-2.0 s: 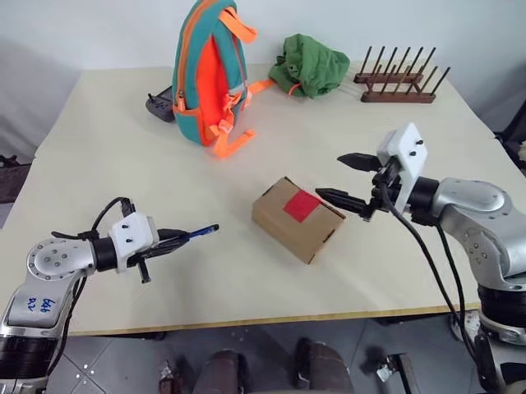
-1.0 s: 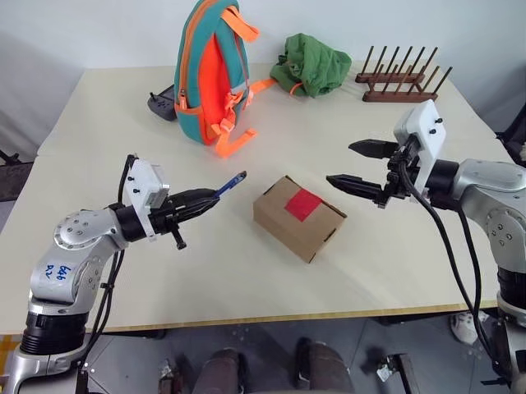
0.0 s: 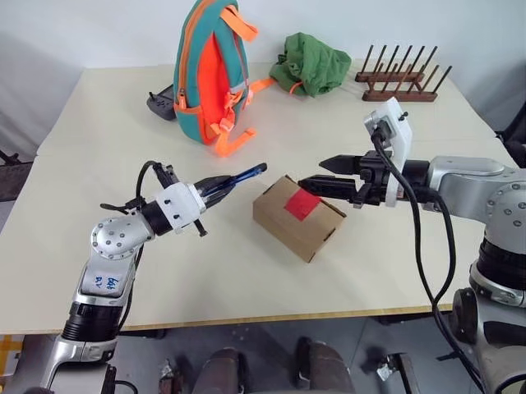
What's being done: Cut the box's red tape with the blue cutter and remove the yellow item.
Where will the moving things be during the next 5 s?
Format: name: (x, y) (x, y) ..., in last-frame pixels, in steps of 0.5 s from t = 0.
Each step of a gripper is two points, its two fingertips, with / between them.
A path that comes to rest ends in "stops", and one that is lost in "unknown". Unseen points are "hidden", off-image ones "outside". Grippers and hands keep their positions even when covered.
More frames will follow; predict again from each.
blue cutter: (234, 180) (245, 179) (247, 179) (246, 178) (246, 178) (247, 176) (264, 161) (281, 146) (301, 144) (319, 145) (330, 151)
left gripper: (234, 176)/(236, 184) (247, 175)/(248, 183) (249, 175)/(250, 183) (248, 174)/(249, 182) (245, 172)/(249, 183) (236, 164)/(247, 186) (210, 175)/(226, 201) (183, 186)/(205, 216) (229, 196)/(243, 217) (265, 195)/(271, 206) (279, 200)/(281, 205)
right gripper: (319, 164)/(298, 183) (272, 159)/(274, 170) (259, 163)/(264, 169) (257, 168)/(260, 173) (254, 171)/(256, 175) (254, 170)/(256, 173) (272, 156)/(274, 160) (290, 143)/(292, 147) (316, 141)/(315, 146) (336, 141)/(332, 149) (348, 147)/(343, 156)

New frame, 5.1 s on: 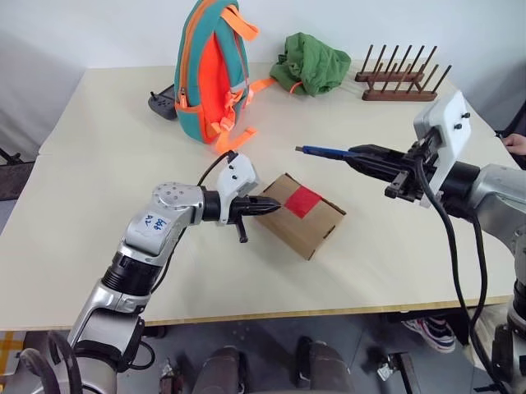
blue cutter: (332, 154) (331, 173) (322, 176) (321, 180) (322, 181) (325, 178) (327, 180) (332, 185) (338, 190) (343, 196) (343, 198)
right gripper: (349, 149)/(344, 158) (340, 168)/(336, 176) (331, 172)/(327, 181) (329, 175)/(326, 184) (332, 176)/(328, 184) (337, 173)/(334, 181) (341, 175)/(337, 183) (346, 181)/(343, 188) (351, 186)/(348, 193) (356, 192)/(352, 199) (355, 194)/(351, 202)

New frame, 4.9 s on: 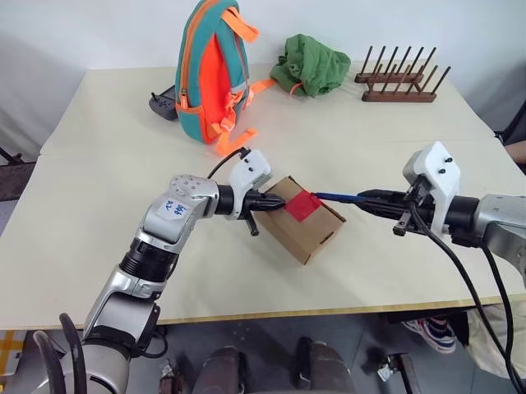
blue cutter: (344, 199) (335, 195) (328, 189) (326, 186) (324, 182) (323, 186) (325, 190) (334, 197) (349, 208) (324, 190) (327, 194)
right gripper: (358, 195)/(353, 202) (346, 190)/(343, 198) (339, 185)/(336, 193) (338, 181)/(335, 190) (335, 177)/(332, 185) (335, 182)/(332, 190) (337, 185)/(334, 194) (346, 193)/(343, 200) (359, 204)/(356, 211) (336, 186)/(333, 194) (340, 191)/(337, 199)

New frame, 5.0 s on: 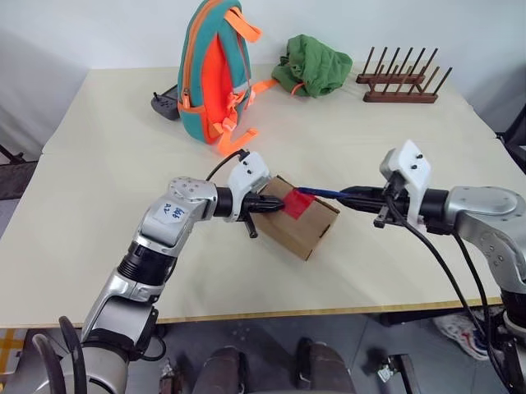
blue cutter: (327, 194) (358, 197) (387, 201) (393, 202) (397, 203) (401, 204) (400, 204) (399, 204) (399, 204) (396, 203) (394, 202)
cardboard box with red tape: (294, 217) (291, 216) (287, 216) (281, 219) (276, 223) (274, 227) stops
left gripper: (283, 200)/(285, 205) (275, 202)/(277, 207) (265, 203)/(267, 208) (250, 214)/(253, 218) (245, 213)/(248, 216) (235, 205)/(238, 209) (252, 203)/(255, 207) (270, 201)/(272, 206) (273, 200)/(276, 204) stops
right gripper: (340, 191)/(337, 199) (374, 182)/(360, 192) (407, 173)/(380, 186) (377, 178)/(357, 191) (341, 203)/(330, 211) (325, 207)/(321, 214) (323, 203)/(308, 216) (321, 199)/(296, 218) (323, 203)/(299, 220) (320, 202)/(297, 218) (318, 210)/(296, 225)

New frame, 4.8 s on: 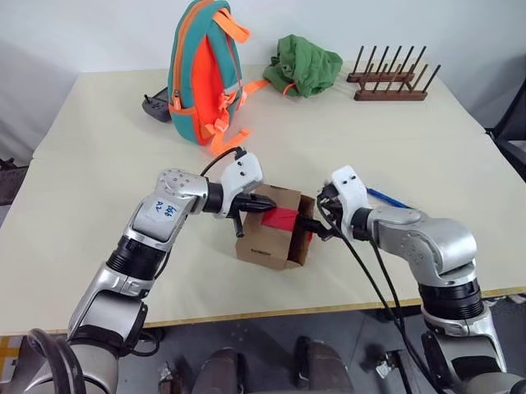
cardboard box with red tape: (273, 227) (275, 228) (272, 227) (270, 227) (294, 213) (326, 204) (326, 205) (322, 205) (321, 205) (310, 224) (310, 228)
yellow plush toy: hidden hidden hidden hidden hidden hidden hidden hidden (298, 215) (291, 224) (293, 226)
left gripper: (274, 201)/(276, 205) (275, 202)/(277, 206) (274, 201)/(276, 205) (274, 199)/(276, 204) (280, 188)/(283, 193) (291, 195)/(293, 199) (293, 185)/(296, 190) (311, 188)/(313, 193) (284, 205)/(287, 210) (266, 223)/(269, 228) (265, 226)/(268, 231)
right gripper: (316, 203)/(295, 219) (320, 221)/(297, 233) (294, 227)/(289, 230) (289, 234)/(286, 237) (313, 201)/(311, 204) (334, 175)/(331, 178) (335, 176)/(332, 180) (330, 174)/(327, 179) (345, 167)/(342, 171) (347, 212)/(344, 216) (343, 223)/(340, 227)

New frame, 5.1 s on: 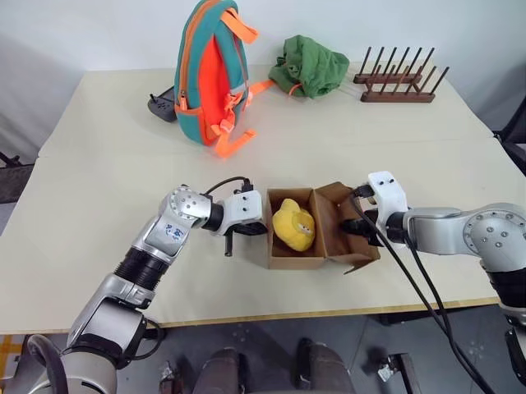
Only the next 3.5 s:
cardboard box with red tape: (311, 228) (317, 222) (319, 222) (320, 222) (320, 220) stops
yellow plush toy: (293, 226) (293, 224) (295, 223) (295, 224) (303, 198) (280, 173) (228, 177) (187, 181)
left gripper: (265, 226)/(268, 231) (259, 189)/(263, 214) (304, 173)/(302, 212) (310, 198)/(299, 226) (304, 181)/(308, 198) (272, 151)/(285, 170) (217, 146)/(236, 172) (178, 140)/(201, 172)
right gripper: (342, 222)/(339, 227) (379, 172)/(351, 191) (387, 177)/(359, 209) (399, 185)/(367, 217) (399, 202)/(370, 237) (397, 196)/(371, 233) (391, 188)/(369, 225) (389, 182)/(370, 219)

